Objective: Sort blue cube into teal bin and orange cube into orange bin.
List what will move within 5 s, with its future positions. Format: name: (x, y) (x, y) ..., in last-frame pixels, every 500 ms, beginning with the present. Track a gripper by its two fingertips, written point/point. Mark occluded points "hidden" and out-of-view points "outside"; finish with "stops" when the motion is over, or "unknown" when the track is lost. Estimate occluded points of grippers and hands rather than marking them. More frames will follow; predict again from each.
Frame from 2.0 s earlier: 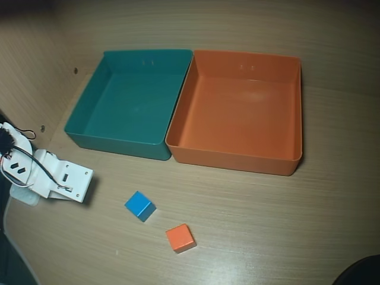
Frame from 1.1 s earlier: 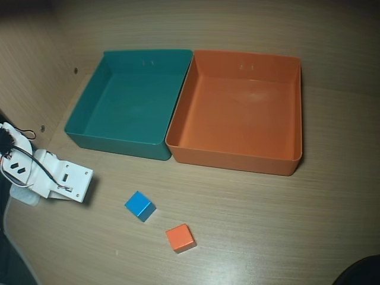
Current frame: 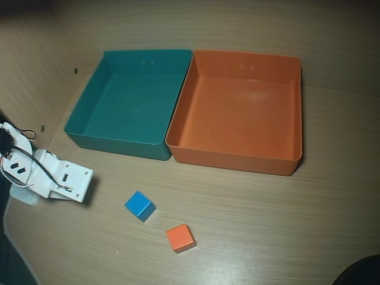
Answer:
gripper: (75, 200)/(76, 200) (75, 200)/(76, 200) (75, 200)/(76, 200) (72, 198)/(73, 198) (65, 181)/(75, 163) (92, 195)/(114, 168) (127, 212)/(146, 186) (132, 219)/(149, 196) (143, 224)/(160, 201) (144, 225)/(161, 201) (144, 226)/(157, 208)

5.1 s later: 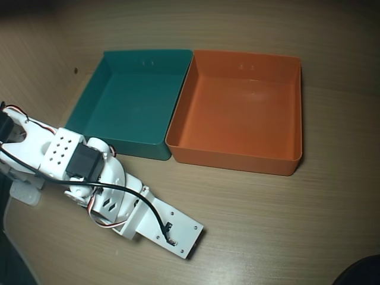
blue cube: hidden hidden (137, 128) (137, 110) (138, 97) (142, 103) (149, 104) hidden hidden hidden (149, 104)
gripper: (144, 225)/(153, 213) (146, 222)/(156, 209) (152, 135)/(157, 119) (149, 81)/(147, 70) (152, 100)/(151, 90) (152, 100)/(150, 83) (155, 103)/(153, 87) (162, 129)/(162, 128) (159, 168)/(160, 167) (174, 226)/(174, 224) (176, 250)/(179, 213)

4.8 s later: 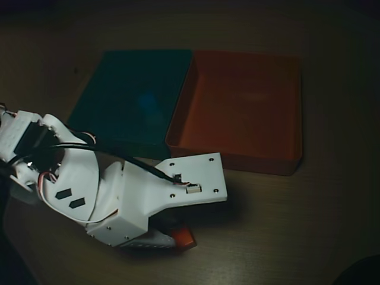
orange cube: (181, 239) (181, 239) hidden hidden (182, 249) (185, 247) (196, 157) (203, 92) (225, 97) (239, 113) (242, 124)
gripper: (176, 243)/(178, 228) (175, 256)/(178, 213) (188, 262)/(190, 221) (189, 263)/(190, 225) (190, 264)/(190, 249) (192, 263)/(195, 246) (202, 171)/(208, 149) (209, 102)/(209, 85) (243, 100)/(241, 85) (248, 117)/(246, 103) (248, 117)/(244, 89)

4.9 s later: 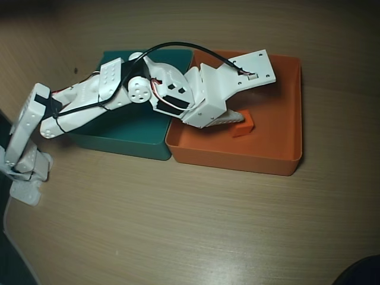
gripper: (248, 117)/(245, 93) (248, 117)/(246, 97) (247, 117)/(247, 116) (227, 108)/(227, 108) (135, 165)/(135, 164) (93, 188)/(93, 187) (95, 196)/(95, 196) (85, 198)/(85, 198) (74, 203)/(74, 203) stops

